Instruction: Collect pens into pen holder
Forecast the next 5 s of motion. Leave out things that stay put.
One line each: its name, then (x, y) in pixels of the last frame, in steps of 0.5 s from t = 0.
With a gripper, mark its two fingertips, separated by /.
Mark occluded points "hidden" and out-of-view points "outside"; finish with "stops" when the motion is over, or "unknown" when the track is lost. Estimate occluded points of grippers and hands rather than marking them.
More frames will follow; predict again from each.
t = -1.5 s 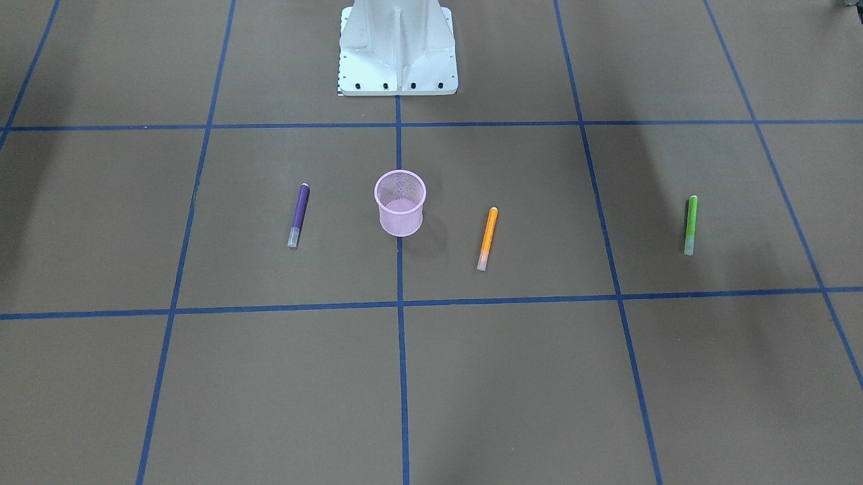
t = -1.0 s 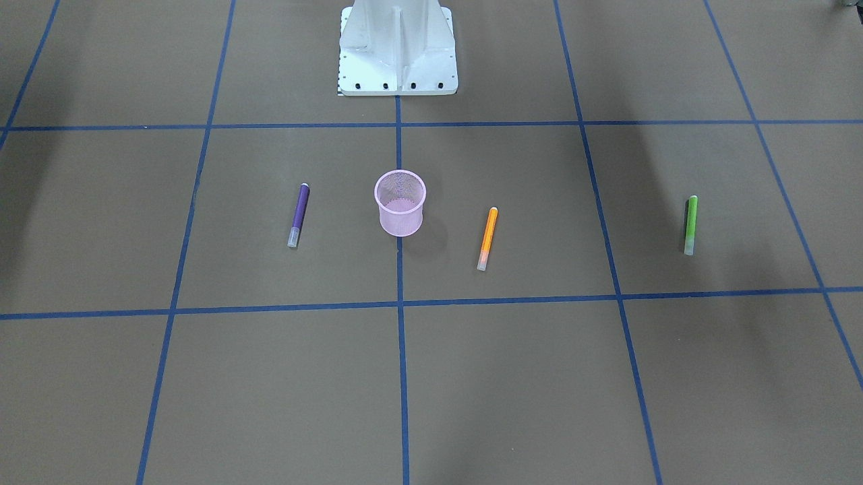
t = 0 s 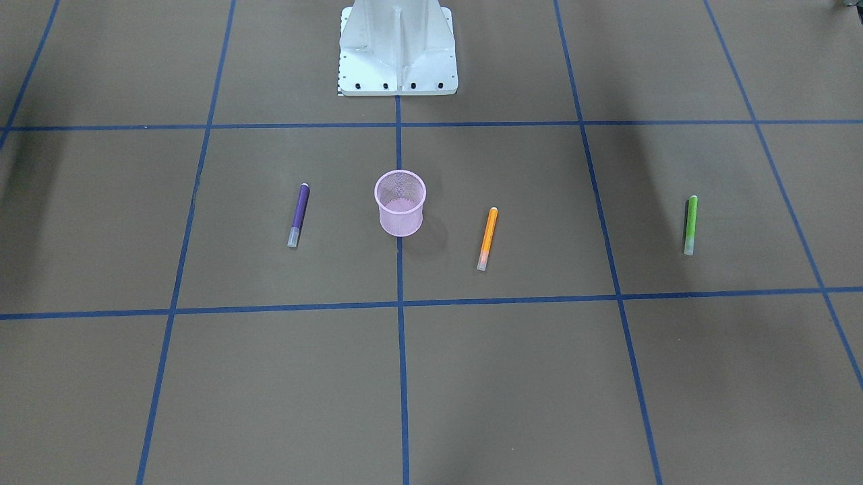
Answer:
robot's right gripper: outside outside outside outside outside outside outside outside outside outside (168, 246)/(159, 251)

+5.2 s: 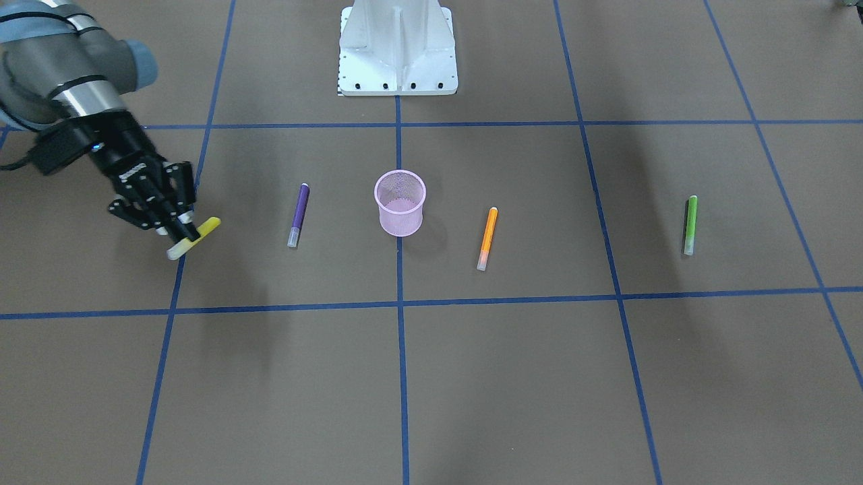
yellow pen: (193, 237) (295, 214) (389, 193) (403, 203) stops
robot's left gripper: outside outside outside outside outside outside/(835, 227) (787, 255)/(739, 235) (731, 255)/(687, 237) (712, 254)/(681, 240) (702, 253)/(677, 242) (694, 249)/(686, 245)
robot's right gripper: (245, 234)/(237, 239) (385, 197)/(376, 201) (392, 194)/(382, 197) (422, 182)/(386, 191) (428, 196)/(373, 210) (362, 265)/(306, 274) (250, 271)/(187, 278) (140, 265)/(72, 278) (129, 265)/(60, 278) stops

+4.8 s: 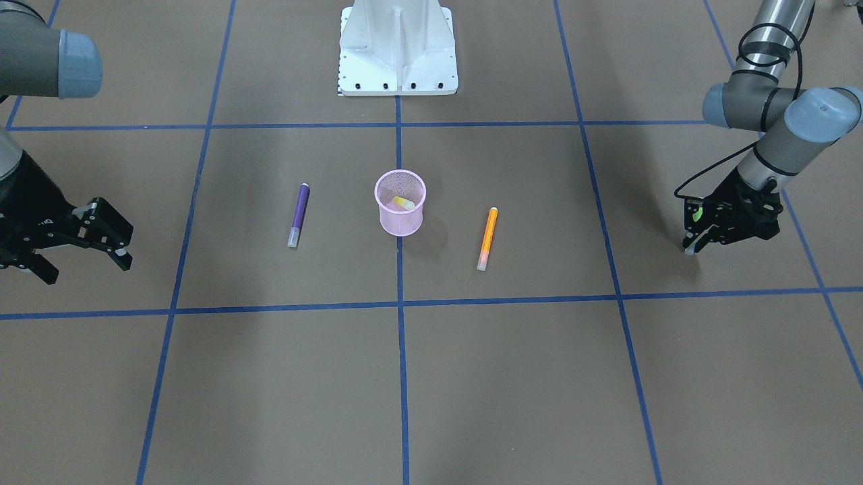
green pen: (694, 229) (665, 230) (636, 230) (562, 209) (464, 178) (441, 188) (417, 198) (398, 206) stops
robot's left gripper: (695, 250)/(685, 246) (688, 247)/(680, 243) (640, 248)/(632, 243) (571, 229)/(563, 221) (443, 169)/(437, 159) (392, 170)/(386, 161) (383, 179)/(377, 171) (398, 191)/(371, 147) (413, 211)/(381, 168) (465, 210)/(426, 173) (542, 182)/(492, 157)
robot's right gripper: (127, 266)/(58, 279) (128, 266)/(59, 279) (128, 266)/(59, 279) (127, 267)/(58, 280) (127, 267)/(58, 280) (127, 268)/(58, 281) (127, 268)/(57, 281) (127, 268)/(58, 281) (128, 267)/(59, 280) (128, 267)/(59, 279) (163, 260)/(99, 270)

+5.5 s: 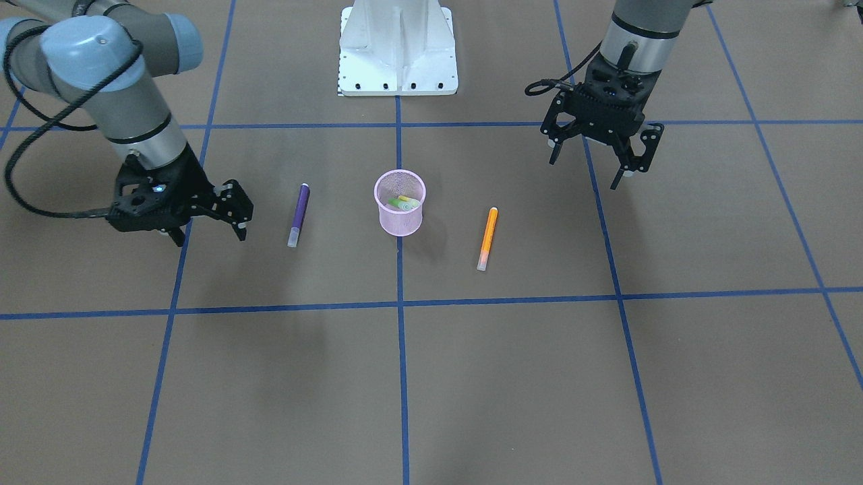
purple pen: (298, 216) (298, 216) (298, 216) (298, 216) (297, 216) (295, 220) (313, 213) (337, 202) (358, 195) (371, 194) (383, 198)
robot's right gripper: (241, 238)/(185, 244) (298, 224)/(250, 222) (312, 229)/(274, 223) (308, 228)/(285, 224) (306, 226)/(288, 223) (299, 229)/(290, 227) (295, 243)/(285, 242) (336, 220)/(326, 219) (365, 202)/(355, 202) (380, 198)/(370, 198) (400, 193)/(360, 193)

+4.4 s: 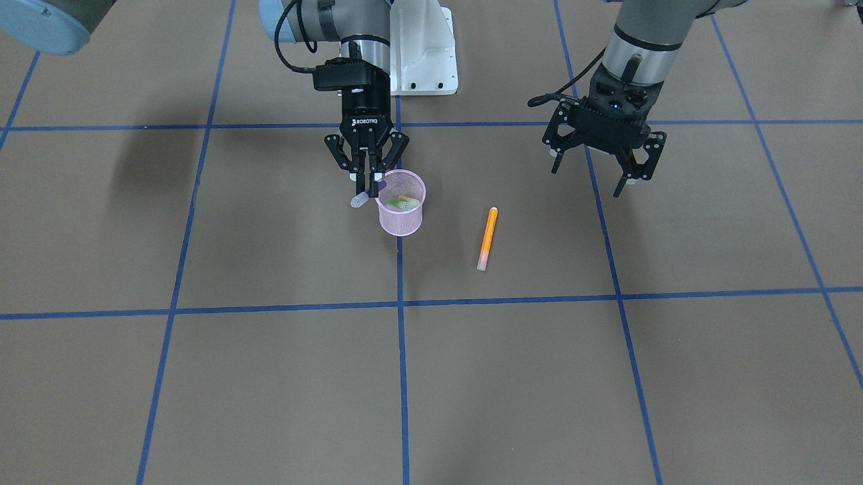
purple pen: (368, 193) (380, 197) (393, 201) (402, 205) stops
orange pen: (487, 238) (487, 238) (487, 238) (487, 238) (487, 238) (487, 238) (487, 238) (487, 238) (482, 236) (476, 232) (458, 222)
robot's left gripper: (614, 193)/(558, 172) (614, 194)/(558, 172) (608, 196)/(552, 176) (566, 216)/(516, 198) (536, 245)/(491, 230) (506, 251)/(464, 238) (490, 251)/(473, 245) (491, 251)/(474, 246) (491, 253)/(476, 249) (484, 250)/(476, 248) (452, 224)/(443, 219)
robot's right gripper: (378, 199)/(368, 199) (394, 195)/(365, 195) (392, 208)/(339, 207) (329, 253)/(272, 248) (231, 269)/(165, 270) (195, 270)/(128, 274) stops

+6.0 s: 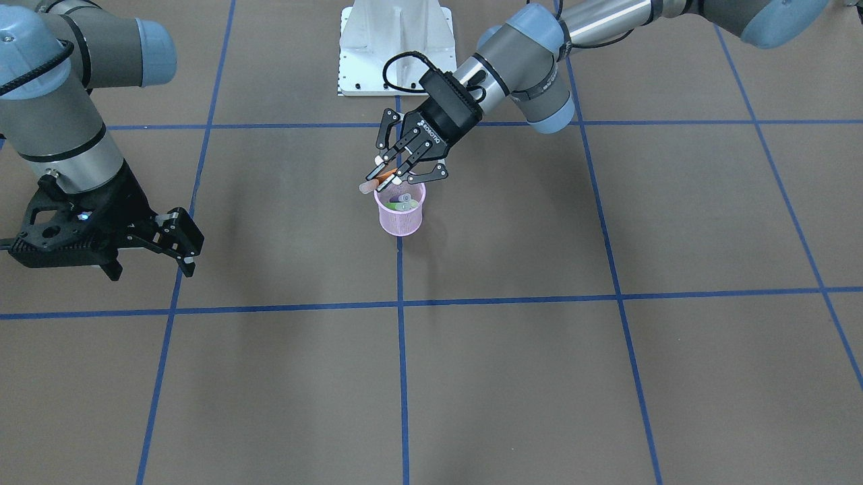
orange pen: (382, 179) (391, 190) (401, 201) stops
robot's left gripper: (377, 189)/(369, 180) (376, 190)/(369, 182) (385, 198)/(363, 174) (401, 196)/(365, 158) (474, 171)/(427, 140) (628, 196)/(573, 170) (830, 231)/(767, 200) outside outside outside outside
robot's right gripper: (189, 273)/(122, 276) (189, 273)/(122, 276) (189, 273)/(122, 276) (175, 274)/(105, 279) (87, 273)/(11, 284) outside outside outside outside outside outside

